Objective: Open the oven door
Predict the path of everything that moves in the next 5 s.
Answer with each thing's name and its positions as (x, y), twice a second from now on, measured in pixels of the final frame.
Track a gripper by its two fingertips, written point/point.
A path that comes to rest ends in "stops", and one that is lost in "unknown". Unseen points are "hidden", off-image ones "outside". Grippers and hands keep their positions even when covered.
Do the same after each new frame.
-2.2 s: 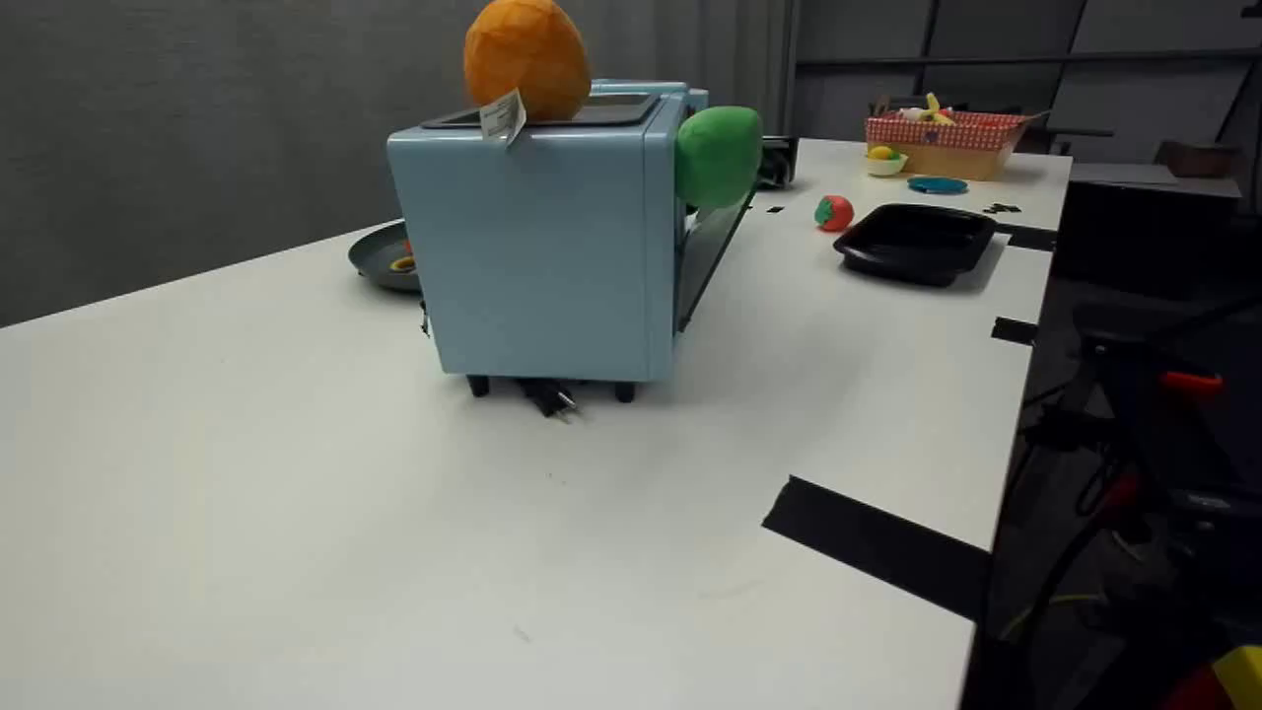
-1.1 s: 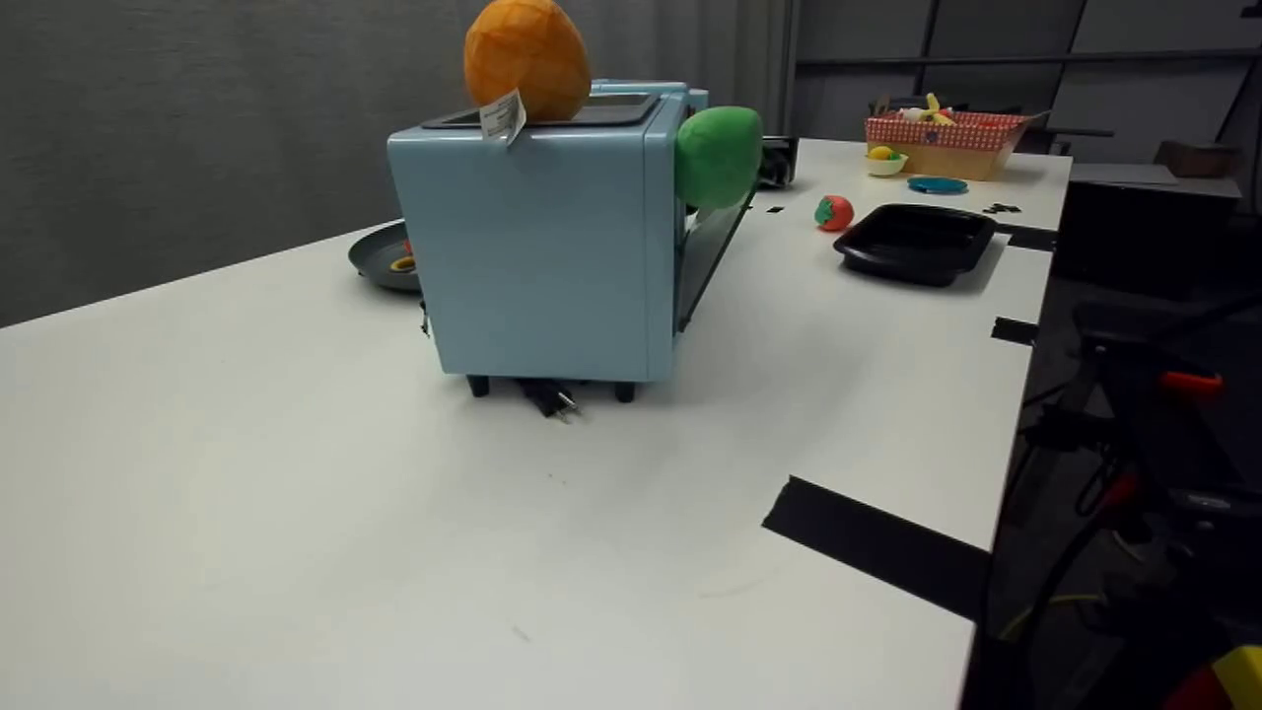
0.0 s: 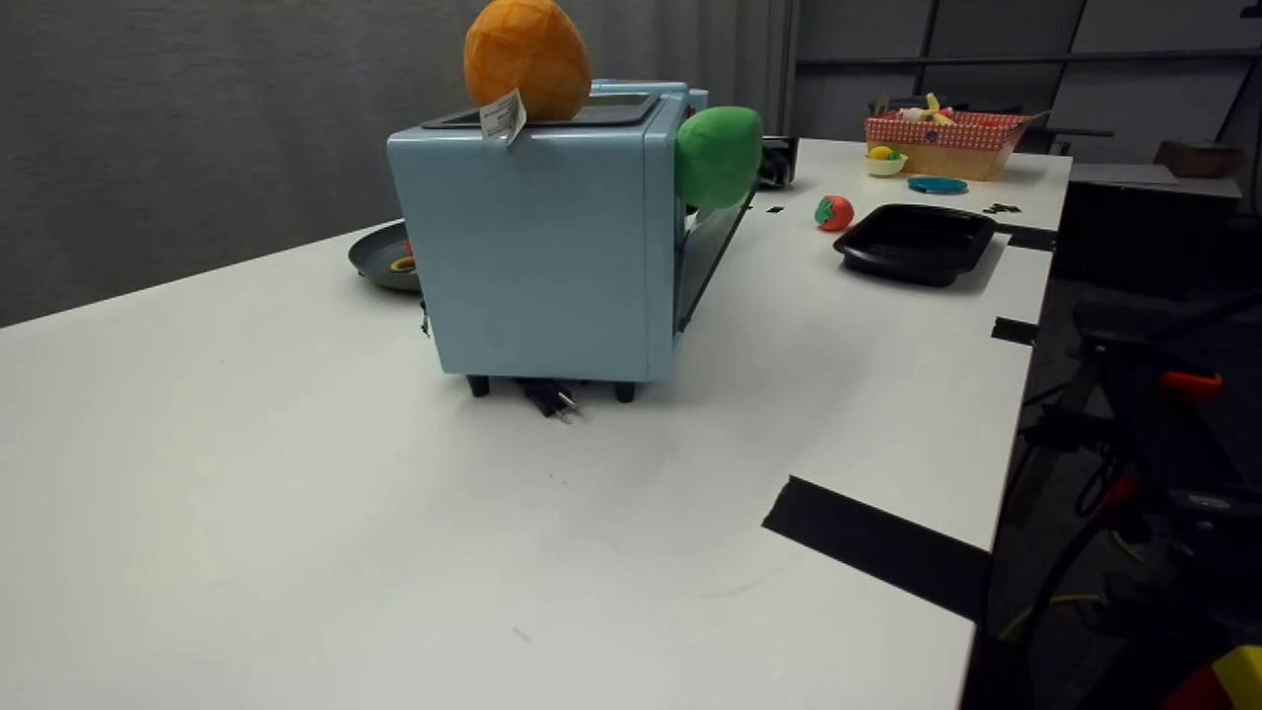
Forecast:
gripper: outside outside outside outside outside outside (818, 20)/(791, 11) (777, 80)/(749, 89) (760, 102)/(734, 117) (742, 109)/(718, 127) (725, 126)/(703, 145)

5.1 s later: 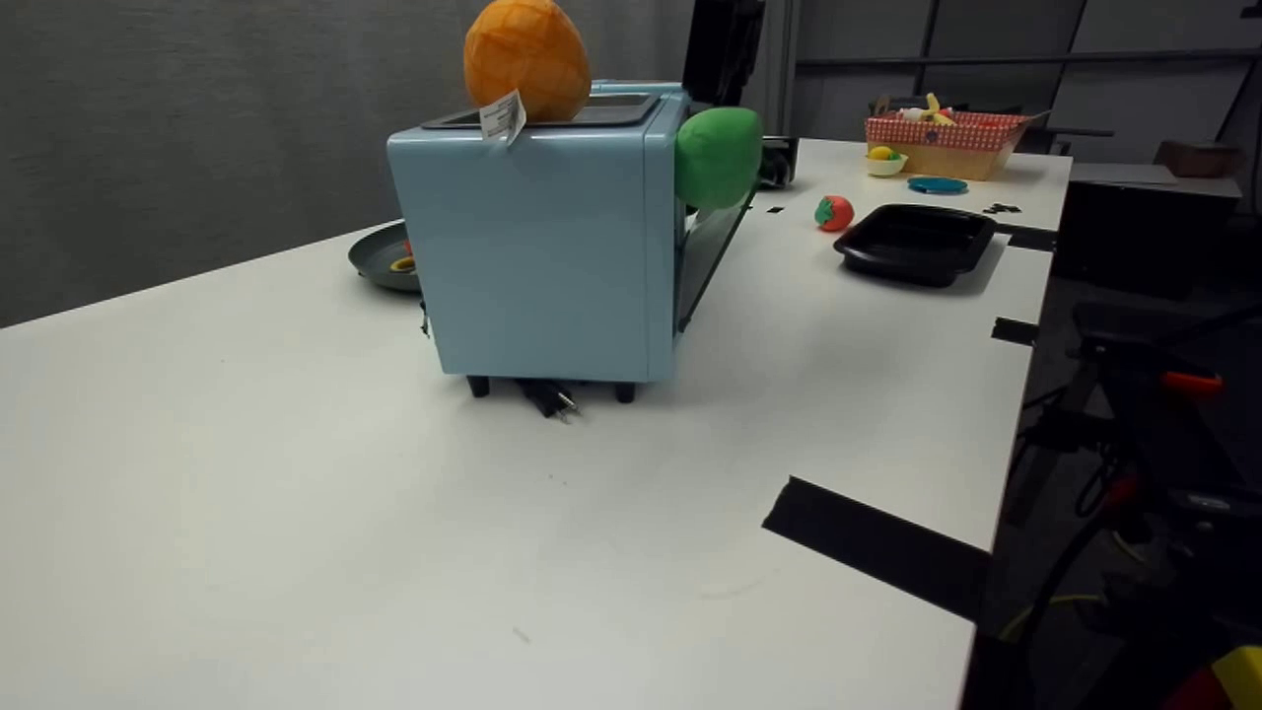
glass oven door with blue handle: (714, 229) (717, 229) (732, 234) (752, 252) (764, 272) (767, 289) (766, 299) stops
green plush toy: (716, 158) (717, 159) (698, 210) (694, 248) (699, 265) (698, 275) stops
gripper: (721, 129)/(700, 149) (722, 145)/(700, 166) (733, 150)/(711, 172) (760, 180)/(741, 203) (792, 208)/(776, 233) (826, 237)/(812, 265) (821, 268)/(809, 298) (821, 273)/(810, 305) (806, 250)/(791, 280) (754, 214)/(732, 245) (745, 163)/(722, 191)

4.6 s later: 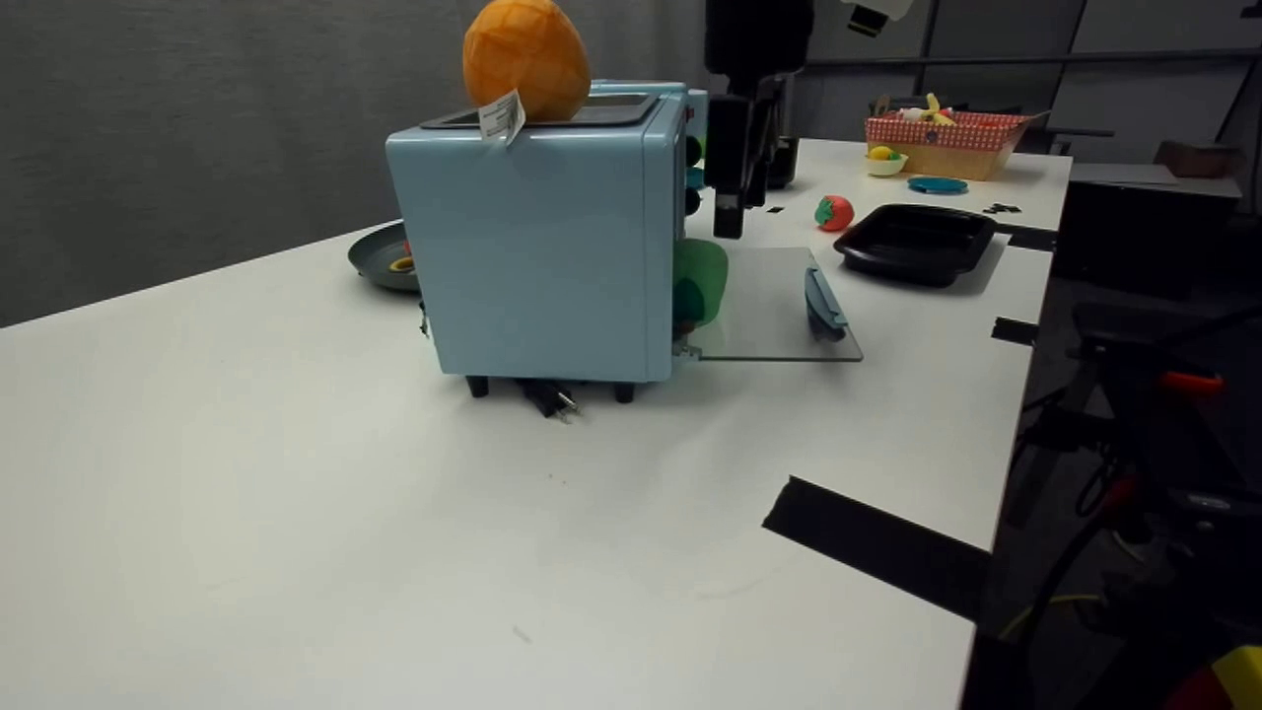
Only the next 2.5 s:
gripper: (750, 207)/(728, 237) (745, 148)/(721, 175) (754, 64)/(732, 80) (771, 12)/(753, 19) stops

